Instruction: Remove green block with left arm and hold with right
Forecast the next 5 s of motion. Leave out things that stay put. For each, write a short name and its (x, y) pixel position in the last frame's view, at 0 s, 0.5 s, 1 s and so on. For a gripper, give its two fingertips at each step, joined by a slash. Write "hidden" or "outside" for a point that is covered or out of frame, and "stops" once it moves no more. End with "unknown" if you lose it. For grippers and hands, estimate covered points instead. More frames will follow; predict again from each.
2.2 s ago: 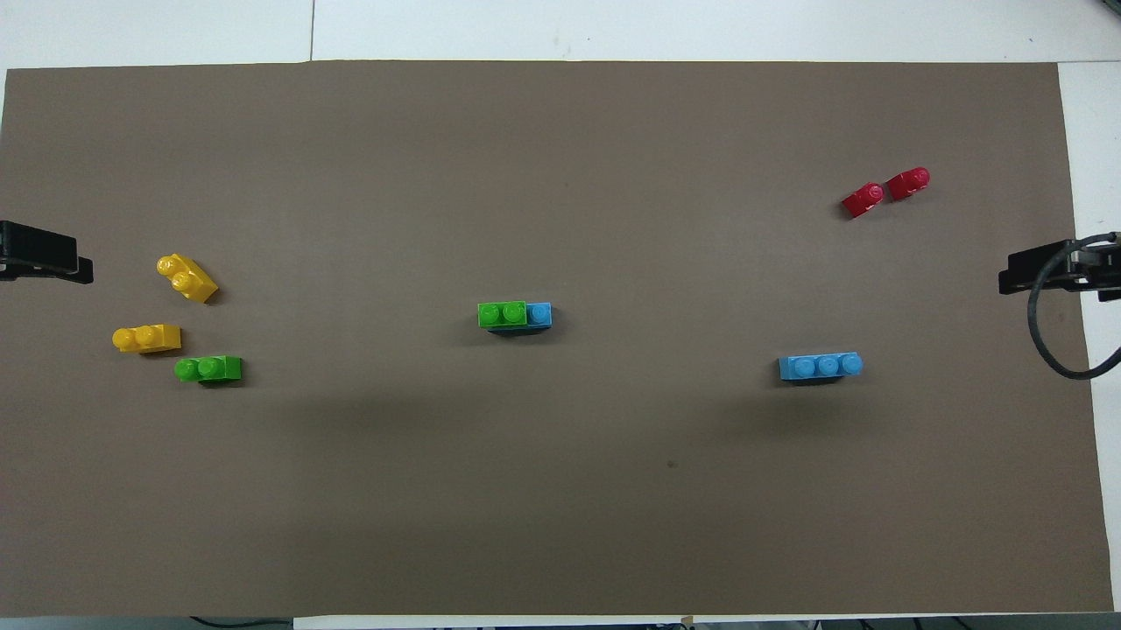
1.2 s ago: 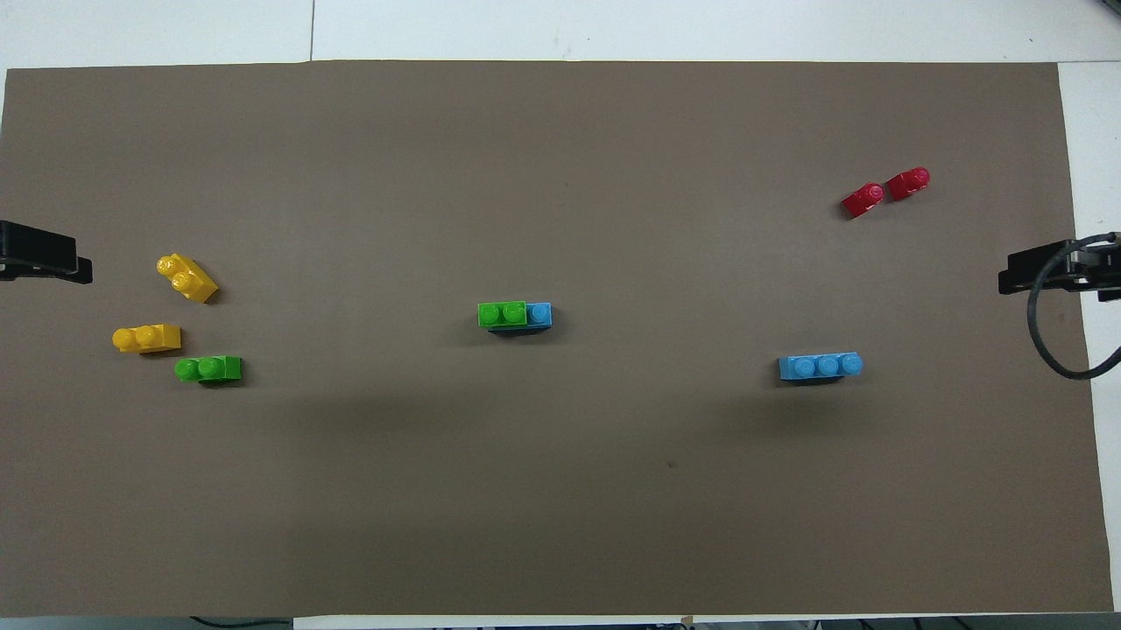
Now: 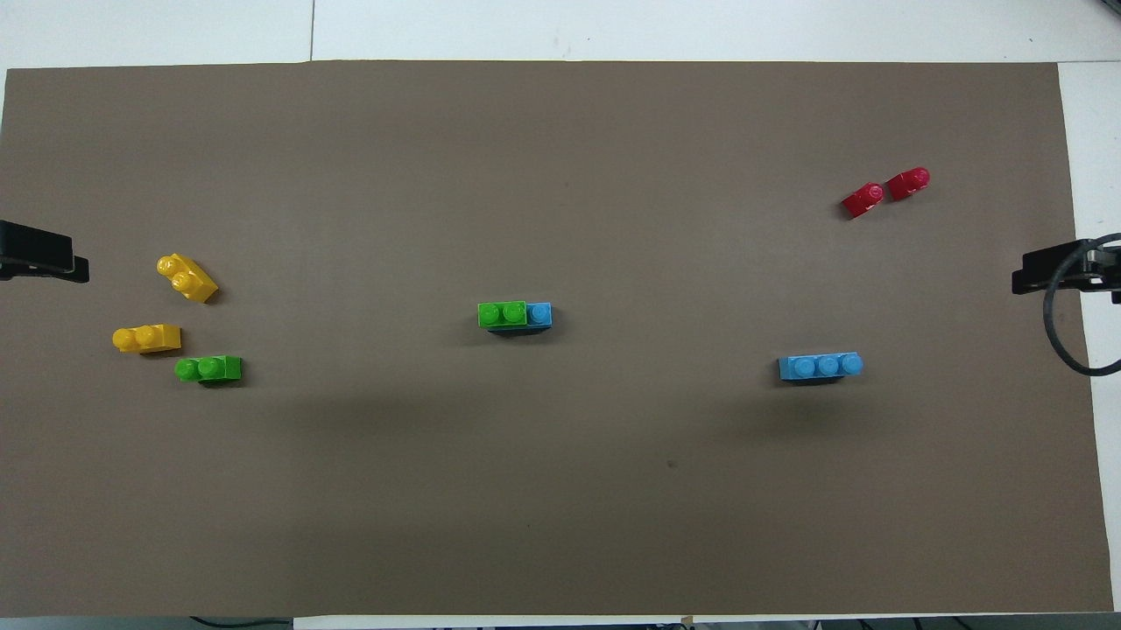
robot's left gripper: (74, 269)/outside (78, 269)/outside (80, 270)/outside (84, 270)/outside (125, 256)/(36, 301) (240, 266)/(181, 340) (325, 262)/(312, 348) (406, 277)/(405, 355) (441, 278)/(450, 350) (461, 288)/(472, 356) (472, 289)/(487, 355)
robot's right gripper: (1115, 291)/(1021, 282) (1093, 299)/(1001, 276) (841, 320)/(803, 248) (690, 315)/(678, 245) (638, 326)/(629, 260) (607, 333)/(601, 269) (575, 347)/(569, 285) (552, 349)/(551, 287) (543, 353)/(544, 294) (541, 339)/(544, 294) (539, 328)/(541, 304)

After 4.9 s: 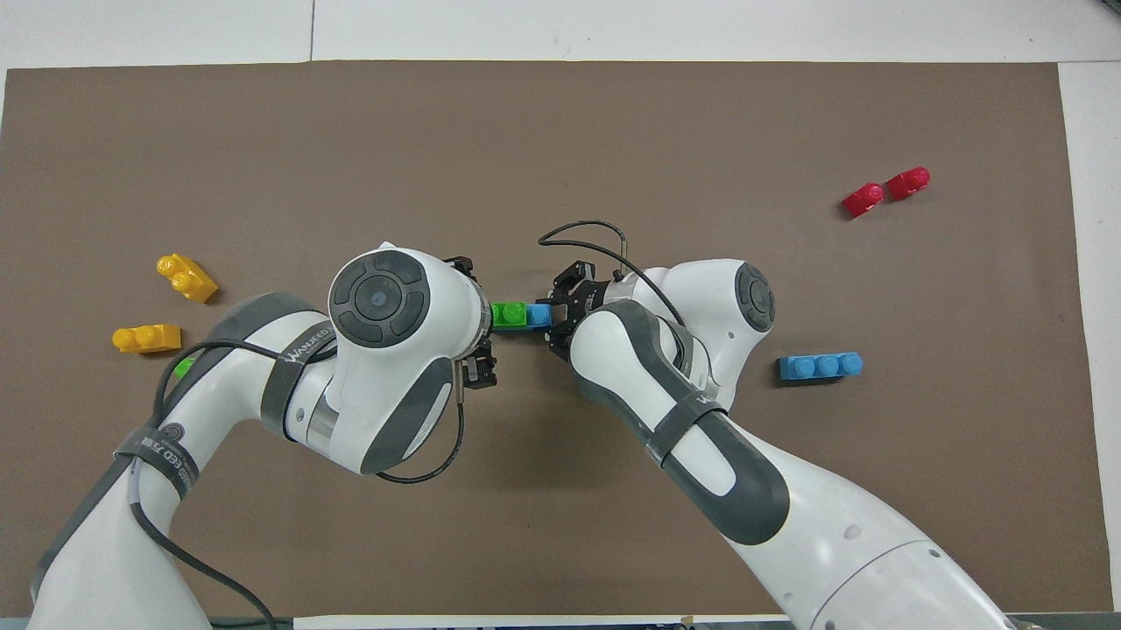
green block: (503, 315) (503, 312) (504, 310) (504, 307) (503, 306) (499, 303) (477, 289) (419, 284) (339, 287) (266, 292) (260, 288)
long blue block: (518, 317) (518, 314) (519, 312) (519, 311) (517, 310) (515, 310) (517, 310) (531, 291) (664, 269) (780, 254) (793, 264)
robot's left gripper: (472, 290)/(486, 356) (477, 292)/(491, 355) (483, 288)/(498, 350) (485, 288)/(499, 342) (488, 294)/(494, 318) (485, 293)/(490, 317) (458, 279)/(464, 305) (403, 270)/(404, 297) (325, 261)/(317, 287) (260, 272)/(245, 295) (240, 272)/(226, 294)
robot's right gripper: (539, 328)/(541, 303) (539, 326)/(540, 304) (541, 322)/(543, 300) (541, 321)/(543, 299) (539, 322)/(540, 299) (536, 321)/(537, 298) (538, 320)/(539, 298) (554, 302)/(555, 280) (711, 249)/(709, 226) (798, 264)/(796, 242) (814, 280)/(812, 258)

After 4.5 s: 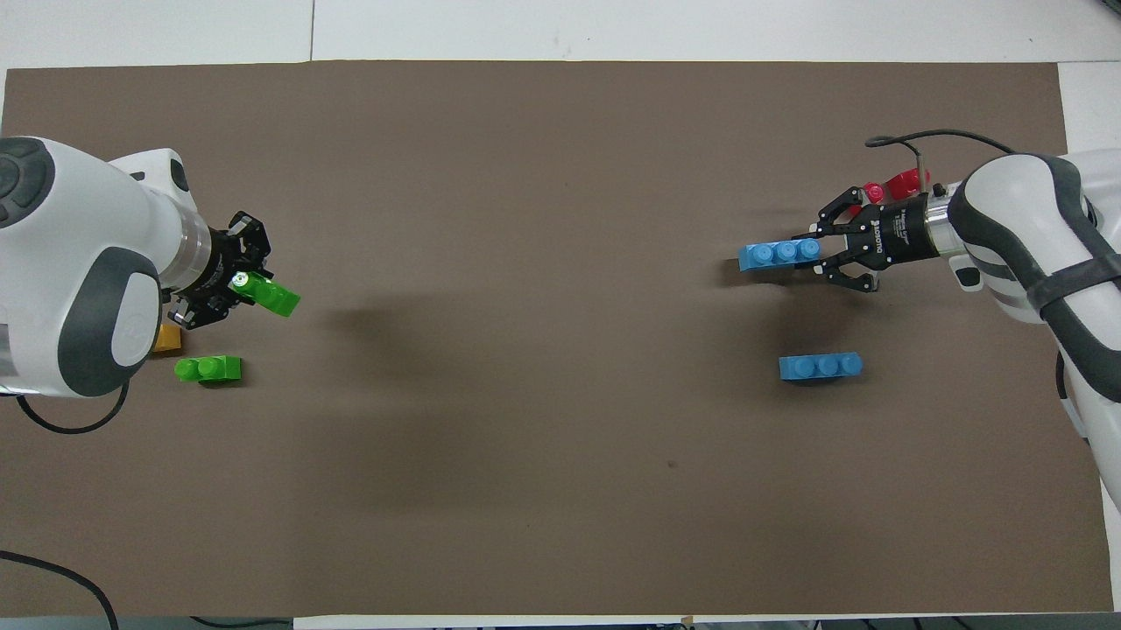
long blue block: (779, 254) (793, 263) (803, 271) (795, 273) stops
robot's left gripper: (261, 272)/(246, 294) (240, 272)/(226, 294) (250, 265)/(238, 286) (261, 264)/(250, 284) (263, 260)/(243, 289) (239, 232)/(197, 285) (196, 226)/(134, 276) (135, 256)/(44, 284) (104, 278)/(3, 289) (91, 277)/outside (91, 276)/outside
robot's right gripper: (797, 264)/(794, 241) (814, 280)/(811, 258) (821, 280)/(818, 258) (816, 284)/(812, 254) (848, 266)/(844, 198) (924, 244)/(896, 166) (997, 275)/(917, 235) (1054, 288)/(959, 268) (1069, 287)/(972, 271) stops

